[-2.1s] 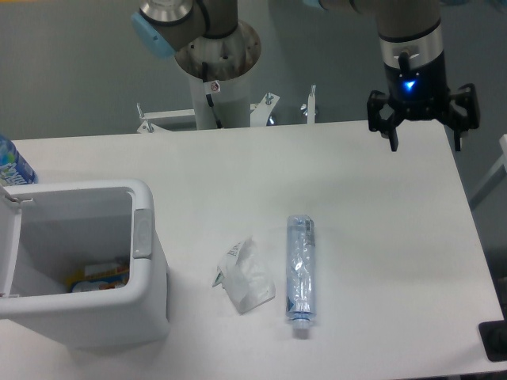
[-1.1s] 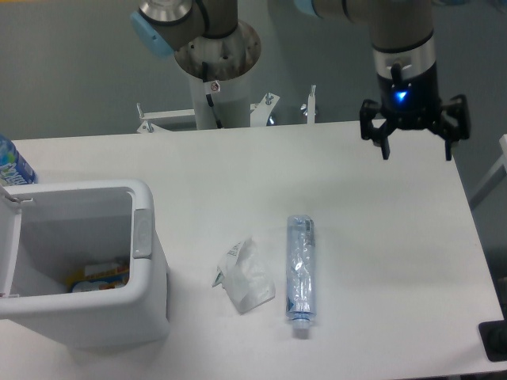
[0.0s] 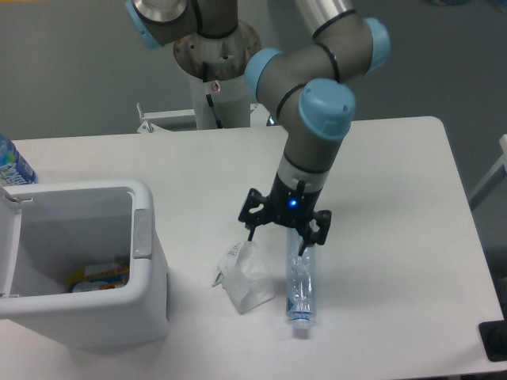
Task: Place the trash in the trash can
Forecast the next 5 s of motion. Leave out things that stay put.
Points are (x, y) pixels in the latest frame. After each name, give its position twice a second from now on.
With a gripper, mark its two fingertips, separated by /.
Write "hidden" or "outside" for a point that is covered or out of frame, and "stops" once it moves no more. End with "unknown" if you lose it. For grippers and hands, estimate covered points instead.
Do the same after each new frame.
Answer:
crumpled white plastic wrapper: (246, 276) (246, 276) (246, 276) (246, 277) (248, 278) (256, 281) (276, 289) (293, 292) (272, 284) (177, 257) (110, 245)
gripper: (296, 253)/(250, 239) (275, 275)/(231, 262) (269, 287)/(231, 277) (263, 292)/(232, 285) (248, 288)/(244, 287) (249, 286)/(248, 285) (266, 286)/(265, 286) (292, 302)/(290, 302) (295, 276)/(293, 276) (176, 224)/(174, 223) (74, 233)/(72, 232)

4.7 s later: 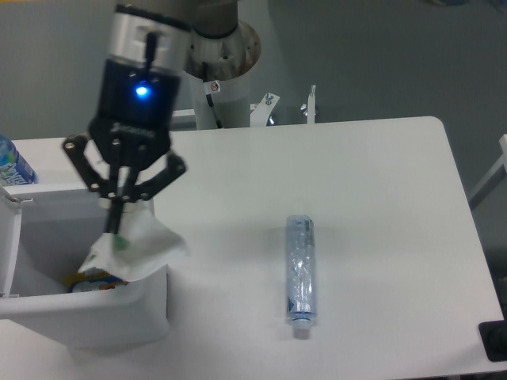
crumpled white plastic wrapper: (135, 245) (90, 245) (86, 250) (86, 258) (93, 277) stops
gripper: (114, 227)/(111, 226) (61, 234)/(58, 233) (57, 242)/(54, 242) (58, 250)/(52, 248) (87, 249)/(24, 232) (100, 250)/(33, 234) (230, 247)/(160, 244) (327, 249)/(265, 254) (376, 254)/(322, 263) (392, 258)/(340, 269) (388, 265)/(337, 274)

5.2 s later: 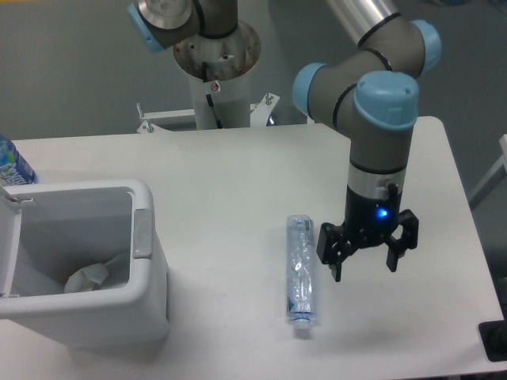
gripper: (390, 267)/(340, 276) (372, 293)/(323, 297) (337, 317)/(290, 317) (331, 327)/(285, 327) (326, 330)/(281, 331) (321, 329)/(283, 330) (320, 328)/(285, 329) (318, 328)/(288, 329) (316, 328)/(292, 329) (315, 329)/(294, 330) (314, 330)/(296, 330)

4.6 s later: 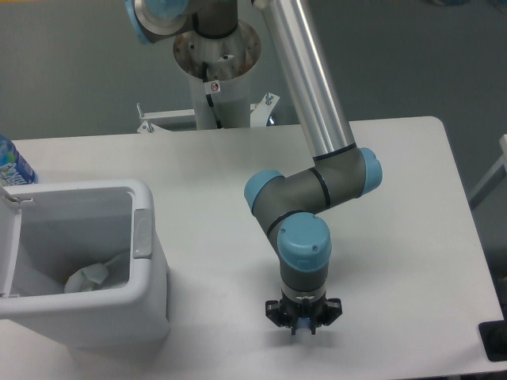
clear plastic bottle: (303, 272) (309, 274) (315, 275) (337, 285) (345, 286) (351, 286) (312, 272) (260, 253) (165, 239) (90, 234) (50, 251)
gripper: (314, 329)/(295, 330) (314, 330)/(296, 330) (332, 328)/(313, 329) (366, 343)/(344, 346) (384, 342)/(361, 347) (392, 341)/(367, 345) (373, 332)/(345, 336) (297, 299)/(263, 299) (173, 281)/(136, 277) (81, 274)/(44, 266) (15, 293)/outside

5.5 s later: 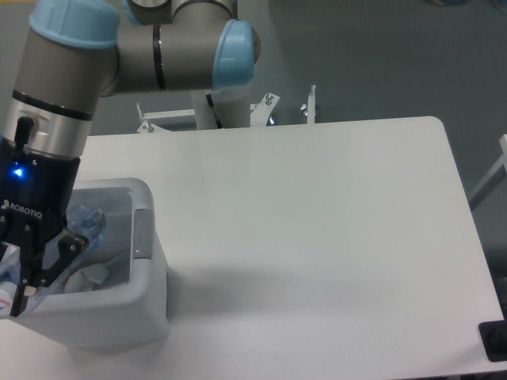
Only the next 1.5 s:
clear plastic bottle: (50, 260) (71, 264) (71, 268) (71, 273)
gripper: (16, 313)/outside (41, 315)/outside (55, 310)/outside (202, 299)/(124, 302)

